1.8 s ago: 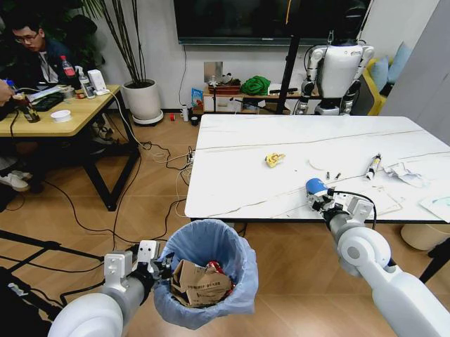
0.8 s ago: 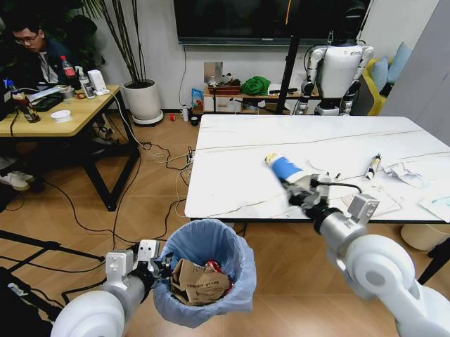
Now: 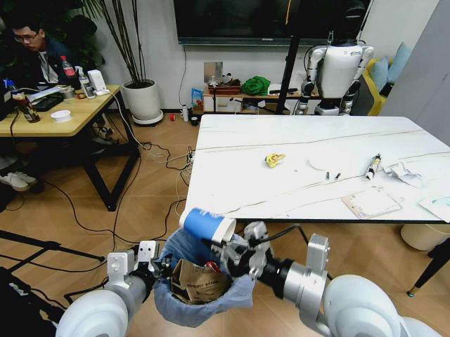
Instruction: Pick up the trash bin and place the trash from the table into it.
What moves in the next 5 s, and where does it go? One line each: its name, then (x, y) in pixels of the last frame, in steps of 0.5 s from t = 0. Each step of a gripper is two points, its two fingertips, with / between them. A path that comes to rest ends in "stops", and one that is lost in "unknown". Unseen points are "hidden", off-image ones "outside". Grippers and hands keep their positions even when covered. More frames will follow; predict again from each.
blue paper cup: (207, 227) (200, 258) (219, 270) (219, 270) (219, 270) (219, 270) (219, 270) (219, 270) (219, 270) (216, 269) (212, 268)
yellow snack wrapper: (274, 160) (274, 160) (274, 160) (274, 160) (274, 160) (274, 160) (275, 158) (276, 157) (276, 138) (237, 187) (198, 236)
robot's right gripper: (206, 237)/(206, 237) (215, 236)/(200, 245) (250, 187)/(226, 193) (290, 164)/(268, 161) (283, 164)/(262, 160) (282, 162)/(263, 156) (283, 162)/(272, 158) (278, 159)/(278, 159) (281, 143)/(281, 143) (224, 181)/(223, 181) (206, 238)/(206, 239)

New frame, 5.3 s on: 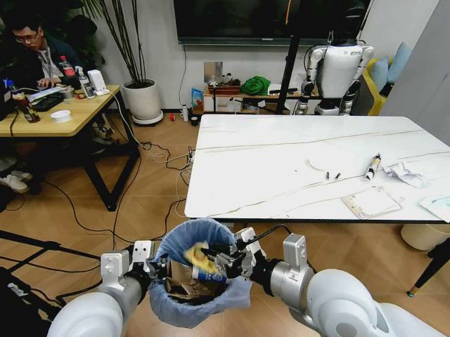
trash bin with blue liner: (201, 272) (204, 278) (206, 281) (209, 281) (210, 282) (210, 282) (210, 282) (211, 282) (209, 280) stops
blue paper cup: (212, 272) (216, 276) (219, 278) (221, 279) (223, 279) (223, 279) (224, 279) (224, 280) (222, 278) stops
yellow snack wrapper: (201, 258) (207, 280) (212, 289) (215, 291) (216, 291) (216, 291) (217, 292) (218, 292) (216, 290) stops
flat pale pink package: (371, 202) (371, 202) (367, 202) (361, 203) (345, 203) (321, 204) (298, 205) (280, 205) stops
small black battery: (338, 176) (338, 176) (334, 176) (328, 176) (314, 176) (295, 176) (274, 177) (258, 178) stops
small black battery: (328, 176) hidden hidden (314, 176) (304, 176) (284, 176) (263, 177) (249, 177) stops
robot's left gripper: (166, 256)/(167, 256) (169, 260)/(170, 260) (172, 262)/(172, 262) (174, 262)/(174, 262) (174, 263)/(174, 263) (174, 263)/(175, 263) (175, 263)/(175, 263) (175, 264)/(175, 264) (174, 262)/(174, 262) stops
robot's right gripper: (213, 245)/(204, 250) (262, 183)/(239, 187) (335, 177)/(303, 178) (341, 180)/(309, 178) (340, 182)/(309, 180) (340, 183)/(308, 181) (335, 186)/(305, 185) (322, 197)/(295, 192) (311, 198)/(288, 191) (315, 199)/(292, 191) (311, 203)/(288, 195)

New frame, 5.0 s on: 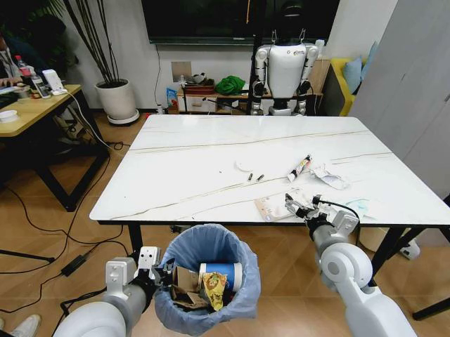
blue paper cup: (221, 277) (221, 277) (220, 275) (220, 275) (220, 275) hidden hidden hidden hidden (223, 282) (225, 286)
yellow snack wrapper: (214, 289) (214, 289) (214, 287) (213, 287) (214, 287) hidden hidden hidden hidden (217, 295) (220, 300)
flat pale pink package: (282, 205) (282, 205) (281, 204) (275, 200) (264, 195) (249, 215) (232, 245) (221, 265) (223, 265) (225, 266) (227, 269)
robot's left gripper: (173, 260)/(173, 260) (173, 260)/(173, 260) (171, 258)/(172, 258) (172, 258)/(172, 258) (172, 259)/(172, 259) (173, 260)/(173, 260) (172, 260)/(172, 260) (175, 263)/(175, 263) (175, 264)/(175, 264) (174, 266)/(174, 266) (178, 268)/(178, 268)
robot's right gripper: (311, 203)/(288, 195) (307, 202)/(290, 196) (299, 200)/(296, 199) (298, 195)/(298, 195) (292, 178)/(292, 178) (264, 217)/(264, 217) (244, 241)/(244, 241) (237, 245)/(233, 247) (253, 222)/(233, 231) (294, 178)/(267, 180) (296, 168)/(271, 167)

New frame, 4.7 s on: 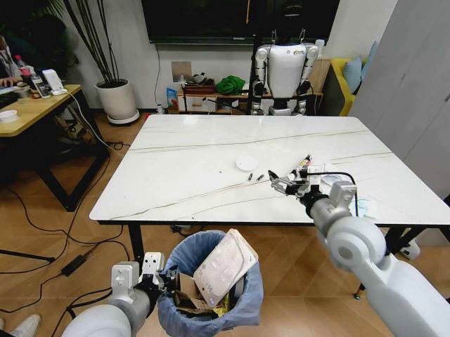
small black battery: (260, 178) (260, 178) (260, 178) (260, 178) (260, 178) (260, 178) (261, 178) (261, 173) (259, 166) (257, 158) (239, 172)
robot's right gripper: (297, 172)/(271, 172) (291, 171)/(267, 169) (277, 169)/(254, 169) (270, 177)/(251, 174) (270, 178)/(254, 176) (268, 178)/(256, 177) (267, 178)/(258, 177) (264, 179)/(256, 179) (260, 181)/(260, 181) (260, 170)/(260, 170) (245, 161)/(245, 161)

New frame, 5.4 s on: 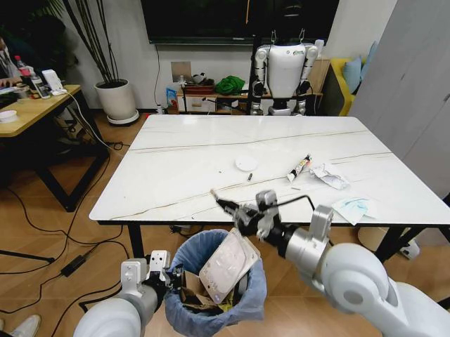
flat pale pink package: (229, 265) (226, 261) (224, 261) (224, 263) (223, 264) (222, 262) stops
small black battery: (250, 177) (250, 177) (250, 177) hidden hidden hidden hidden hidden hidden hidden (219, 157)
robot's right gripper: (223, 195)/(223, 195) (209, 234)/(208, 234) (217, 219)/(204, 228) (260, 170)/(235, 174) (254, 168)/(230, 168) (250, 172)/(232, 172) (256, 177)/(241, 176) (258, 179)/(249, 178) (251, 179)/(249, 178) (247, 164)/(247, 164) (220, 159)/(220, 159)

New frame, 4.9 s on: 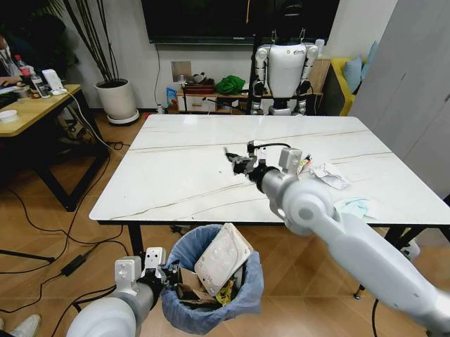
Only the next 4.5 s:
flat pale pink package: (224, 259) (218, 256) (215, 253) (215, 252) (215, 253) (215, 253) (215, 253) (215, 253) stops
small black battery: (226, 152) (199, 191) (187, 225) (196, 230) (207, 226) (210, 224) (214, 223) hidden hidden hidden
robot's left gripper: (177, 262)/(178, 262) (172, 259)/(172, 259) (171, 257)/(171, 257) (171, 257)/(171, 257) (171, 256)/(171, 256) (171, 256)/(171, 256) (170, 256)/(171, 256) (171, 257)/(171, 257) stops
robot's right gripper: (224, 155)/(224, 155) (195, 195)/(195, 195) (189, 234)/(186, 235) (199, 231)/(182, 241) (209, 227)/(184, 243) (208, 226)/(184, 242) (217, 223)/(193, 242) (212, 213)/(187, 230) (237, 167)/(213, 169) (258, 155)/(235, 154)

